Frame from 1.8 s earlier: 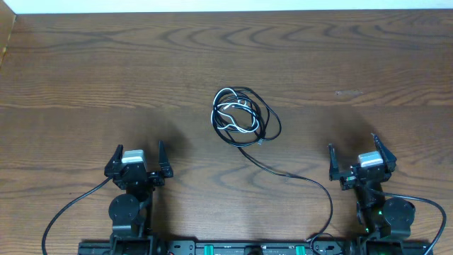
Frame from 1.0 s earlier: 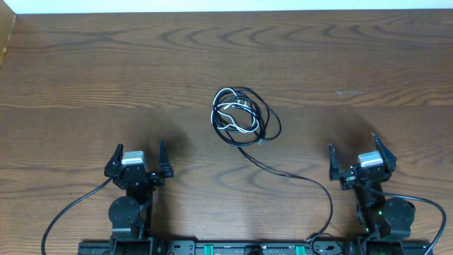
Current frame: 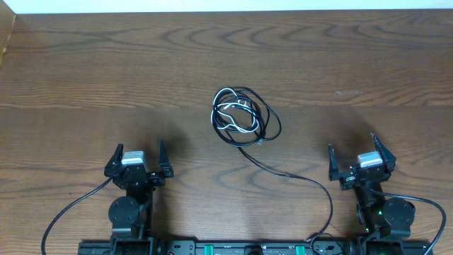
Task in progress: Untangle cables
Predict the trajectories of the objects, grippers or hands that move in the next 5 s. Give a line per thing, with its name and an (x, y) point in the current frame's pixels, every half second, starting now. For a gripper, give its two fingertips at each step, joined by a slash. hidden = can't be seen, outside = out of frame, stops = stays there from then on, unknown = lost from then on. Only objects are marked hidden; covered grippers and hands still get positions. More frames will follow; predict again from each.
white cable: (233, 112) (233, 112) (233, 112) (233, 112) (233, 112) (233, 112) (233, 112) (232, 111) (226, 104) (221, 86) (239, 89)
long black cable: (261, 138) (261, 138) (261, 138) (261, 138) (261, 138) (261, 138) (261, 138) (260, 137) (253, 130) (241, 116) (254, 123)
short black USB cable: (242, 118) (242, 118) (242, 118) (242, 118) (242, 118) (242, 118) (242, 118) (241, 117) (233, 113) (219, 106) (232, 122)
robot's left gripper: (123, 146)/(161, 143) (124, 142)/(163, 141) (129, 110)/(168, 113) (160, 79)/(195, 85) (183, 92)/(211, 95) (202, 103)/(222, 104) (209, 108)/(224, 109) (212, 102)/(220, 102) (214, 102)/(215, 102) (216, 68)/(218, 68) (233, 65)/(234, 65)
robot's right gripper: (330, 147)/(371, 137) (328, 147)/(369, 135) (331, 138)/(372, 125) (326, 111)/(363, 98) (304, 112)/(331, 101) (302, 112)/(328, 103) (301, 111)/(326, 103) (301, 110)/(325, 103) (301, 108)/(325, 101) (275, 88)/(292, 80) (260, 84)/(274, 75)

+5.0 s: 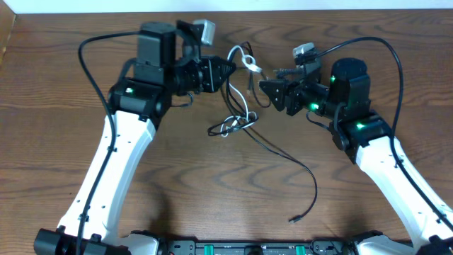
white cable: (239, 89) (239, 89) (237, 89) (244, 104) (258, 105) (269, 79) (270, 83) (270, 85) (270, 86) (264, 83) (246, 91)
long black cable: (254, 123) (251, 122) (249, 122) (256, 124) (262, 126) (262, 117) (262, 115) (262, 115) (261, 115) (257, 115) (250, 119)
short black USB cable: (232, 122) (228, 123) (226, 123) (248, 134) (268, 140) (270, 134) (272, 132) stops
robot's left gripper: (233, 65)/(234, 65) (232, 60)/(233, 60) (233, 61)/(234, 61) (207, 66)/(216, 64) (192, 74)/(213, 69) (191, 74)/(214, 72) (232, 93)/(249, 100) (258, 90)/(273, 97) (250, 84)/(266, 89) (243, 98)/(244, 98) (237, 93)/(238, 93)
robot's right gripper: (260, 84)/(274, 75) (237, 95)/(248, 83) (226, 92)/(230, 87) (244, 94)/(244, 94) (256, 65)/(256, 65) (277, 14)/(277, 14) (282, 31)/(282, 31) (282, 32)/(282, 32) (279, 34)/(279, 34) (284, 35)/(284, 35) (293, 39)/(293, 39)

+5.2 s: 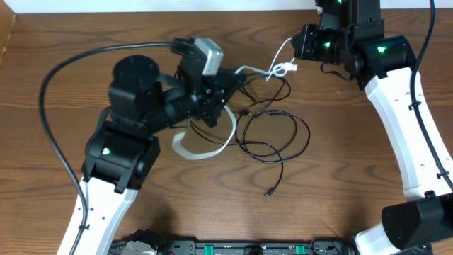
white cable: (236, 97) (256, 95) (275, 92) (273, 93) (273, 94) (242, 79) (234, 86) (234, 85) (239, 74) stops
long black cable: (246, 123) (249, 124) (252, 125) (252, 125) (252, 125) (236, 120) (229, 121) stops
short black USB cable: (274, 135) (274, 135) (275, 135) (275, 135) (275, 135) (264, 123) (258, 120) stops
robot's left gripper: (244, 73)/(245, 74) (212, 84)/(225, 91) (221, 64)/(243, 74) (242, 48)/(263, 59) (264, 42)/(272, 45) (219, 41)/(220, 41) (208, 41)/(210, 41) (208, 41)/(210, 41) (168, 13)/(170, 13) (201, 37)/(202, 37) (191, 32)/(193, 32)
robot's right gripper: (293, 40)/(293, 40) (289, 37)/(289, 37) (272, 40)/(272, 40) (270, 43)/(270, 43) (270, 49)/(270, 49) (289, 43)/(289, 43) (256, 62)/(269, 46) (232, 42)/(232, 42) (242, 46)/(242, 46) (242, 47)/(242, 47) (239, 55)/(239, 55)

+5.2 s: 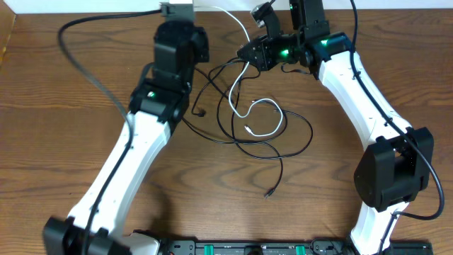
white cable: (240, 74) (260, 58) (310, 67) (341, 71) (366, 71) (421, 84) (448, 102) (448, 133) (447, 141) stops
long black cable: (230, 119) (232, 123) (237, 127) (239, 127) (239, 127) (239, 127) (239, 127) (239, 127) (239, 127) (237, 126) (234, 123)
short black USB cable: (257, 118) (260, 122) (263, 124) stops
robot's left gripper: (187, 21)/(188, 21) (183, 30)/(200, 32) (181, 46)/(219, 52) (181, 49)/(219, 56) (181, 50)/(219, 57) (182, 48)/(220, 55) (182, 48)/(220, 55) (182, 48)/(220, 55) (183, 50)/(220, 58) (179, 58)/(215, 65) (156, 69)/(192, 70)
robot's right gripper: (239, 53)/(239, 53) (281, 15)/(281, 15) (365, 8)/(365, 8) (400, 7)/(400, 7) (409, 9)/(409, 9) outside outside outside outside (349, 55)/(368, 56) (267, 106)/(280, 92)

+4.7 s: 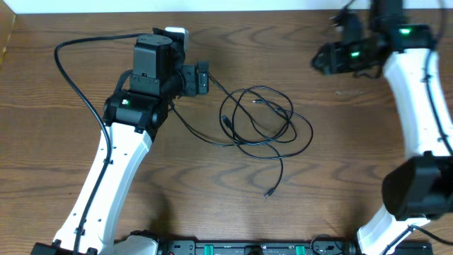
long black cable: (236, 124) (233, 123) (233, 123) (233, 123) (233, 123) (236, 118) (250, 98) (265, 87) (288, 88) (311, 91) (317, 94)
robot's left gripper: (170, 63)/(207, 67) (152, 69)/(188, 69) (152, 69)/(188, 69) (152, 69)/(188, 69) (150, 70)/(186, 70) (140, 75)/(177, 73) (140, 75)/(176, 73) (158, 59)/(193, 62) (171, 55)/(204, 61) (199, 75)/(226, 82) (214, 85)/(240, 97)
robot's right gripper: (311, 64)/(331, 61) (253, 118)/(263, 102) (252, 132)/(260, 122) (256, 127)/(256, 127) (250, 133)/(262, 128) (255, 136)/(261, 134) (246, 73)/(246, 73) outside outside outside outside

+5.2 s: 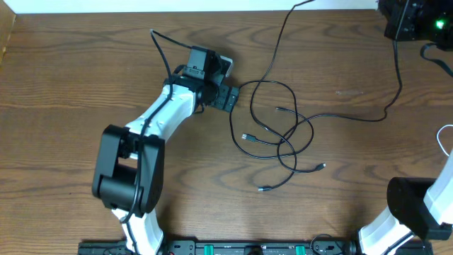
long black cable: (316, 94) (316, 94) (309, 90) (301, 86) (301, 86) (301, 86) (300, 86) (297, 83) (291, 74) (285, 84) (291, 102)
short black USB cable: (271, 122) (271, 122) (250, 117) (228, 112) (228, 112) (228, 112) (228, 112) (228, 111) (229, 106) stops
robot's left gripper: (211, 89)/(236, 99) (215, 96)/(235, 106) (185, 89)/(205, 95) (155, 77)/(168, 79) (206, 90)/(226, 89) (219, 101)/(237, 97) (230, 98)/(237, 97) (225, 77)/(226, 77) (211, 12)/(213, 12) (222, 24)/(224, 25) (236, 31)/(237, 32)
robot's right gripper: (381, 1)/(381, 1) (374, 2)/(374, 2) (375, 3)/(375, 3) (370, 6)/(370, 6) (368, 11)/(368, 11) (368, 14)/(368, 14) (367, 16)/(367, 16) (367, 16)/(367, 16) (362, 22)/(362, 22) (349, 36)/(349, 36) (338, 44)/(374, 47)

